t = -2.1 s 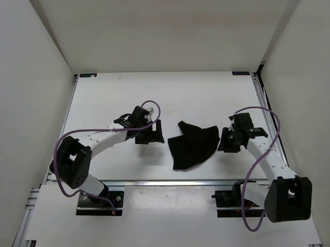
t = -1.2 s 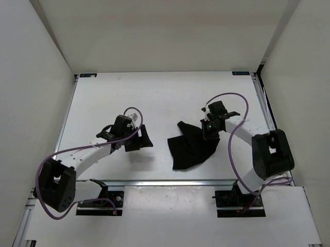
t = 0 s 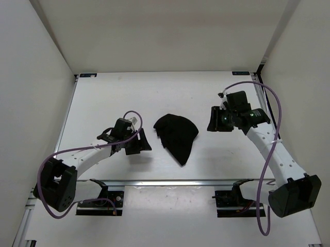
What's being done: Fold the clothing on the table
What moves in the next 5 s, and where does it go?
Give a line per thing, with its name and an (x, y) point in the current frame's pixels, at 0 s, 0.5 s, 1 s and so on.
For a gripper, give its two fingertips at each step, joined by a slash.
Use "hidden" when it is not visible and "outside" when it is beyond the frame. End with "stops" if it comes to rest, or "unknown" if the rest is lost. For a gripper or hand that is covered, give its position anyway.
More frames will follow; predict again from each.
black cloth garment: (177, 135) (172, 127) (167, 119) (165, 116) (175, 129) (184, 141) stops
robot's left gripper: (140, 152)/(151, 149) (141, 150)/(152, 147) (139, 151)/(150, 148) (142, 150)/(153, 147) (140, 154)/(151, 151) (145, 144)/(156, 141) (149, 127)/(159, 125) (150, 129)/(160, 127) (151, 126)/(162, 125) stops
robot's right gripper: (208, 129)/(215, 129) (176, 130)/(182, 129) (173, 125)/(173, 125) (174, 96)/(174, 96) (208, 147)/(215, 149) (206, 151)/(211, 154) (201, 166)/(203, 171) (201, 165)/(201, 166) (200, 161)/(201, 163) stops

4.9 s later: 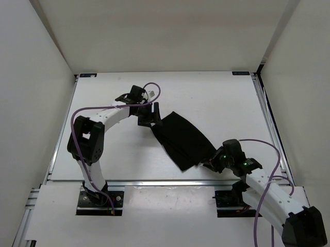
black cloth garment: (184, 141) (184, 141) (184, 141) (184, 141) (184, 141) (184, 141) (183, 141) (182, 141) (182, 132) (181, 117) (178, 129)
robot's left gripper: (151, 126)/(162, 125) (151, 126)/(162, 125) (151, 126)/(162, 124) (150, 126)/(161, 124) (150, 125)/(161, 124) (150, 125)/(160, 123) (160, 126)/(168, 126) (162, 135)/(162, 135) (166, 114)/(166, 114) (161, 86)/(161, 86) (153, 99)/(153, 99)
robot's right gripper: (202, 161)/(204, 163) (201, 162)/(203, 165) (200, 161)/(202, 163) (199, 157)/(201, 160) (199, 160)/(202, 162) (200, 160)/(201, 161) (201, 159)/(201, 159) (201, 159)/(201, 159) (207, 139)/(207, 139) (214, 105)/(214, 105) (210, 108)/(210, 108)

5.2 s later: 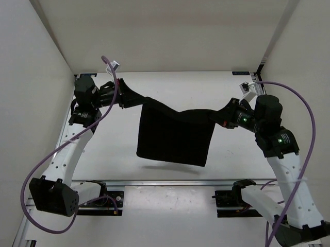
black cloth garment: (176, 134) (185, 132) (188, 126) (187, 132) (187, 135) (187, 138) (186, 139) (185, 139) (185, 139) (180, 139) (174, 138)
robot's left gripper: (149, 99)/(149, 99) (155, 110)/(155, 110) (162, 105)/(162, 105) (160, 122)/(160, 122) (158, 135)/(158, 135) (159, 139)/(159, 139) (153, 128)/(158, 126) (168, 122)/(168, 122) (166, 128)/(166, 128) (153, 127)/(153, 127) (147, 128)/(147, 128)
robot's right gripper: (209, 115)/(209, 115) (210, 114)/(210, 114) (213, 109)/(213, 109) (212, 130)/(212, 130) (209, 144)/(209, 144) (209, 154)/(209, 154) (218, 152)/(219, 153) (205, 136)/(205, 136) (211, 133)/(211, 133) (218, 136)/(218, 136) (213, 127)/(217, 128)

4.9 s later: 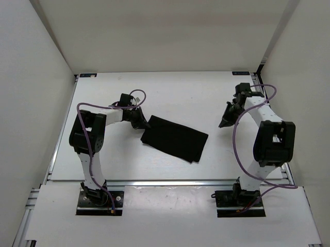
black cloth garment: (174, 138) (172, 138) (171, 138) (171, 137) (170, 135) (169, 133) (170, 133) (170, 133) (171, 133) (172, 132) (177, 130)
robot's left gripper: (150, 128)/(150, 128) (142, 115)/(144, 114) (130, 131)/(138, 127) (142, 134)/(145, 133) (142, 132)/(142, 132) (141, 124)/(141, 124) (147, 121)/(147, 121) (148, 121)/(148, 121) (149, 121)/(149, 121) (153, 123)/(153, 123) (176, 122)/(176, 122)
robot's right gripper: (220, 127)/(220, 127) (210, 147)/(210, 147) (205, 148)/(205, 148) (205, 151)/(205, 151) (205, 150)/(205, 150) (193, 133)/(193, 133) (175, 126)/(175, 126) (173, 127)/(173, 127) (174, 128)/(174, 128) (171, 125)/(171, 125) (170, 125)/(170, 125)

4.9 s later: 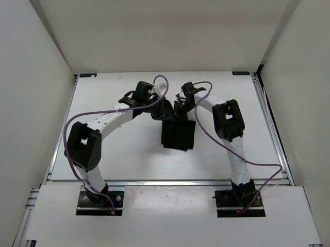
black cloth garment: (177, 130) (178, 131) (181, 131) (183, 133) (184, 133) (185, 133) (186, 133) (186, 133) (186, 133) (193, 127) (193, 127)
robot's left gripper: (173, 119)/(173, 119) (179, 129)/(179, 129) (189, 135)/(189, 135) (196, 126)/(203, 121) (164, 130)/(170, 125) (173, 130)/(176, 128) (175, 134)/(175, 134) (174, 138)/(174, 138) (171, 140)/(171, 140) (169, 142)/(169, 142) (164, 136)/(164, 136)
robot's right gripper: (170, 125)/(170, 125) (172, 123)/(172, 123) (173, 123)/(173, 123) (174, 125)/(174, 125) (179, 122)/(179, 122) (184, 120)/(184, 120) (195, 113)/(196, 113) (172, 122)/(172, 122) (182, 127)/(182, 127) (196, 115)/(196, 115) (195, 130)/(195, 130)

